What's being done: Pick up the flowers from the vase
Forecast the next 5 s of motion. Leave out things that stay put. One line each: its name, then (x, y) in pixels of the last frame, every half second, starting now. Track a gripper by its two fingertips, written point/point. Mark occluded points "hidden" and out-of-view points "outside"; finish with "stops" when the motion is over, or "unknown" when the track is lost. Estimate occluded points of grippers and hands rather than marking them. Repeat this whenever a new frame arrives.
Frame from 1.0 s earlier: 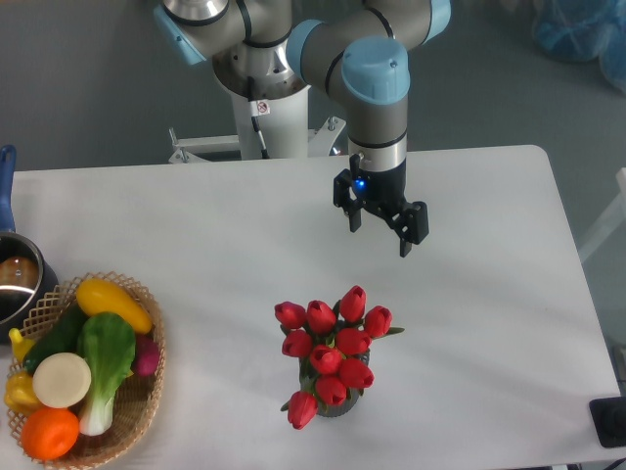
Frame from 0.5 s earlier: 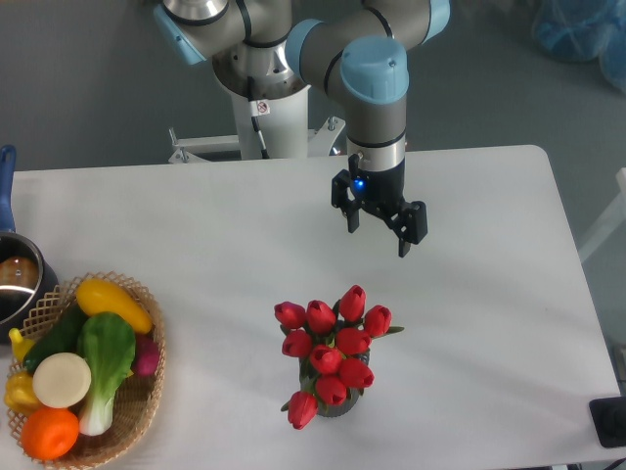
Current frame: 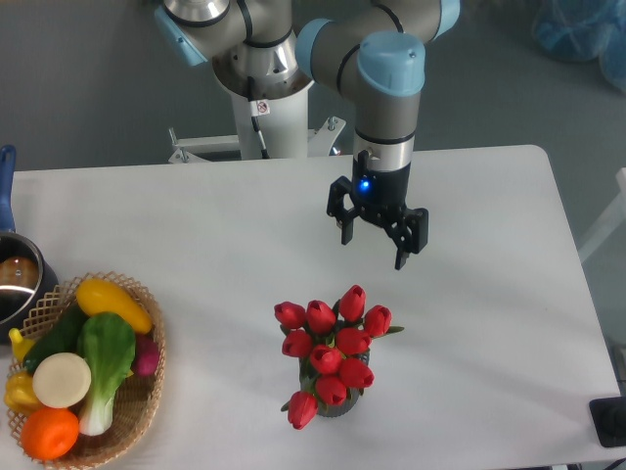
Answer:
red tulip bouquet: (331, 352) (331, 352) (331, 352) (331, 352) (330, 352) (322, 358) (335, 350) (350, 329) (374, 299) (403, 273) (435, 240)
gripper: (397, 263)/(348, 241) (372, 292)/(319, 266) (379, 313)/(323, 282) (397, 348)/(340, 315) (374, 365)/(320, 327) (333, 362)/(320, 351) (343, 345)/(342, 345) (351, 326)/(349, 324) (374, 297)/(371, 295) (395, 282)/(392, 280) (422, 249)/(418, 247)

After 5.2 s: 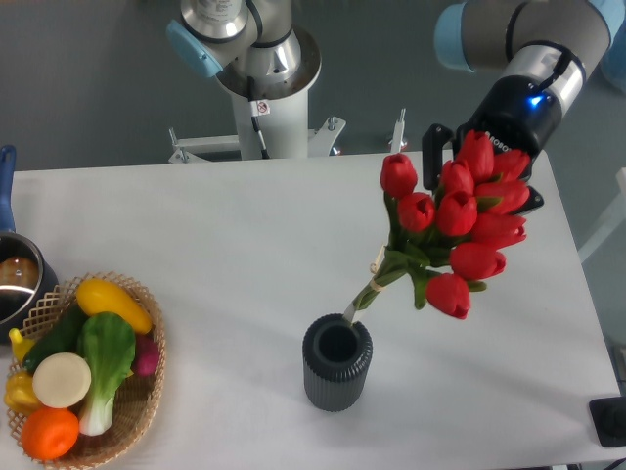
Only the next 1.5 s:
red tulip bouquet: (445, 229) (475, 214) (461, 229) (430, 234)
gripper: (434, 241)/(431, 238) (485, 223)/(482, 221) (465, 234)/(462, 233) (432, 227)/(429, 227)

